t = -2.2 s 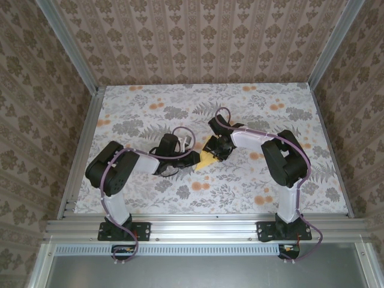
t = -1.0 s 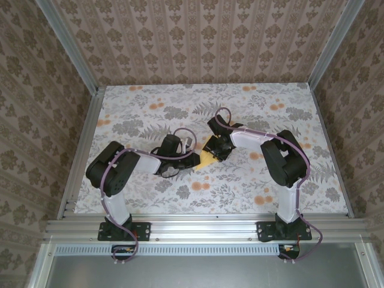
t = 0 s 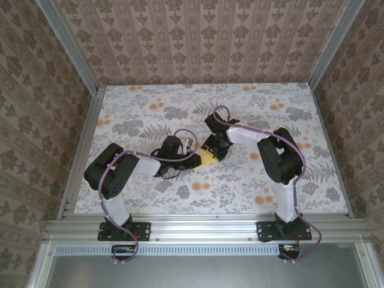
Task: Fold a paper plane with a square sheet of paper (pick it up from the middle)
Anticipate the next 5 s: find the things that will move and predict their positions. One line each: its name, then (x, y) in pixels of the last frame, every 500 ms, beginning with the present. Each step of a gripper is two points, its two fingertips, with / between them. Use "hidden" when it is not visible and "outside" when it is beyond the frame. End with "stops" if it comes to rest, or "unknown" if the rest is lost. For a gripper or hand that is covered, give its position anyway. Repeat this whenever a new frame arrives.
robot's right gripper: (208, 153)/(216, 160) (208, 154)/(216, 160) (209, 154)/(216, 160) (209, 154)/(216, 160) (209, 154)/(216, 160) (209, 154)/(216, 160) (207, 152)/(215, 157) (208, 142)/(214, 146) (201, 150)/(202, 151) stops

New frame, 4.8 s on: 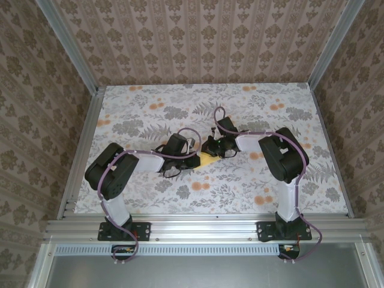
robot's right gripper: (202, 152)/(203, 152) (205, 147)/(206, 147) (212, 139)/(213, 139) (206, 146)/(206, 146) (201, 157)/(201, 157) (208, 152)/(208, 152) (217, 144)/(217, 144) (232, 129)/(232, 129) (209, 151)/(209, 151) (201, 160)/(201, 160) (218, 146)/(218, 146)

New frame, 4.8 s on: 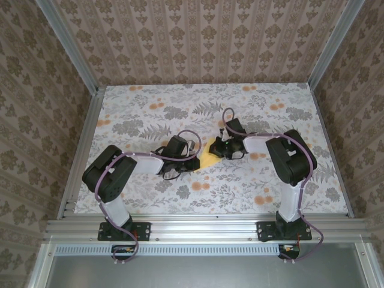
robot's left gripper: (199, 166)/(199, 166) (198, 166)/(198, 166) (198, 167)/(198, 167) (205, 157)/(206, 157) (203, 164)/(204, 164) (199, 167)/(199, 167) (195, 171)/(195, 170) (189, 178)/(189, 178) (184, 162)/(193, 161) (189, 158)/(198, 157) (189, 160)/(197, 159)
robot's right gripper: (210, 153)/(210, 153) (224, 140)/(224, 140) (209, 154)/(209, 154) (209, 154)/(209, 154) (209, 154)/(209, 154) (209, 154)/(209, 154) (208, 155)/(208, 155) (208, 154)/(208, 154) (210, 136)/(217, 140) (214, 145)/(220, 149) (208, 148)/(213, 151)

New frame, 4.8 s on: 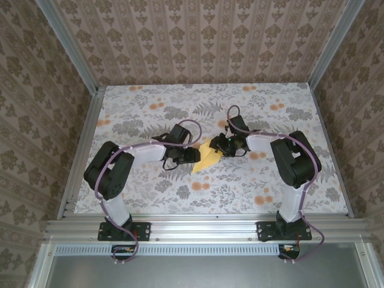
yellow folded paper: (209, 154) (214, 148) (220, 142) (224, 136) (204, 143) (202, 149) (200, 155) (199, 160) (198, 161) (191, 163) (191, 163)
robot's left gripper: (189, 160)/(197, 159) (188, 159)/(197, 158) (154, 140)/(170, 134) (132, 140)/(149, 130) (118, 140)/(134, 127) (119, 145)/(135, 131) (127, 156)/(143, 142) (136, 159)/(153, 146) (139, 161)/(155, 148) (141, 167)/(158, 155) (147, 169)/(164, 158)
robot's right gripper: (210, 148)/(215, 151) (207, 149)/(208, 150) (216, 133)/(216, 133) (212, 136)/(212, 136) (201, 153)/(202, 151) (192, 162)/(197, 158) (200, 152)/(209, 150) (224, 160)/(228, 159) (220, 169)/(225, 167) (202, 175)/(209, 174) (196, 157)/(204, 157)

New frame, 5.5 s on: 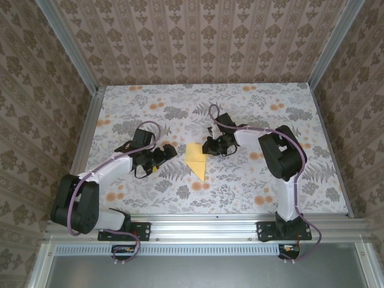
yellow folded paper: (196, 160) (203, 154) (202, 152) (202, 152) (203, 152) stops
robot's left gripper: (158, 166)/(174, 155) (184, 166)/(194, 160) (194, 168)/(199, 164) (194, 167)/(199, 164) (194, 167)/(199, 164) (196, 167)/(201, 163) (201, 165)/(204, 162) (200, 164)/(200, 164) (195, 164)/(196, 164) stops
robot's right gripper: (203, 153)/(204, 153) (211, 148)/(212, 149) (212, 144)/(217, 148) (203, 154)/(209, 154) (203, 156)/(207, 157) (208, 158)/(209, 158) (210, 159)/(211, 159) (211, 152)/(215, 153) (207, 154)/(209, 154) (204, 162)/(205, 162) (204, 162)/(205, 162)

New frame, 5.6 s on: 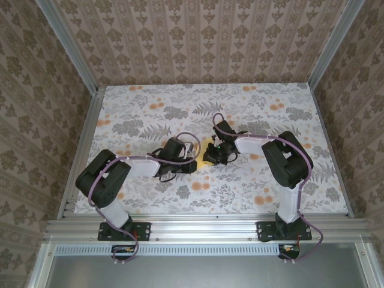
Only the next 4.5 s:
robot's left gripper: (193, 166)/(196, 166) (194, 167)/(195, 167) (195, 168)/(195, 168) (195, 169)/(195, 169) (196, 168)/(196, 168) (194, 167)/(195, 168) (183, 162)/(193, 166) (187, 164)/(193, 163) (194, 163)/(199, 162) (197, 165)/(200, 165)
robot's right gripper: (204, 161)/(205, 162) (203, 159)/(205, 161) (202, 145)/(209, 153) (200, 148)/(206, 156) (200, 151)/(204, 156) (204, 155)/(205, 156) (203, 154)/(203, 154) (204, 154)/(205, 155) (206, 155)/(207, 156) (207, 151)/(208, 152)

